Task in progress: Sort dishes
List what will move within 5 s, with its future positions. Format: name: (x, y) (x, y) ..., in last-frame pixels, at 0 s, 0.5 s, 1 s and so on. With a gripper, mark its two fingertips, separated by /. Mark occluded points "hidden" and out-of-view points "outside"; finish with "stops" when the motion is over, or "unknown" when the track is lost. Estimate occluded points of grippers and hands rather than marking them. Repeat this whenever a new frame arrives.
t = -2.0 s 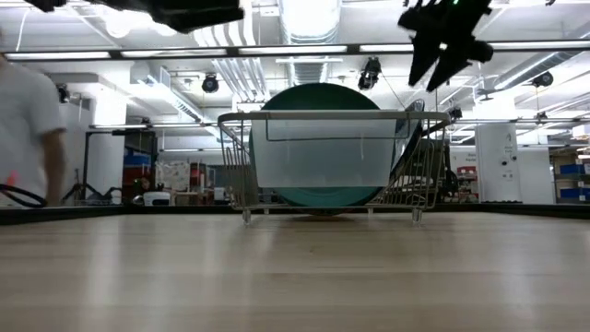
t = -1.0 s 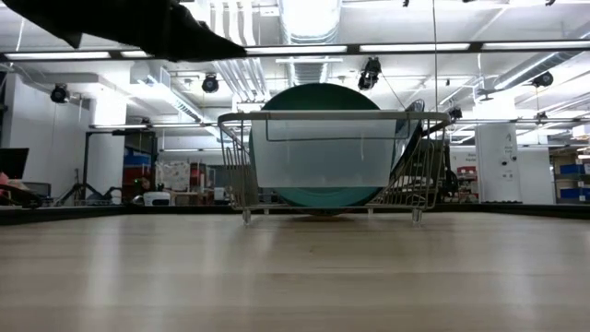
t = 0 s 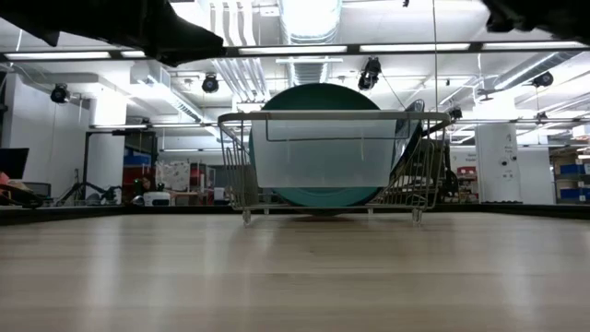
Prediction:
robot's left gripper: (225, 51)/(222, 41) (227, 42)/(224, 30) (224, 50)/(227, 42) (207, 64)/(213, 66) (185, 99)/(186, 99) (124, 117)/(124, 117) (116, 130)/(116, 130) stops
robot's right gripper: outside outside (509, 25)/(507, 25) (516, 39)/(514, 40) (506, 44)/(505, 44) (490, 55)/(490, 55) stops

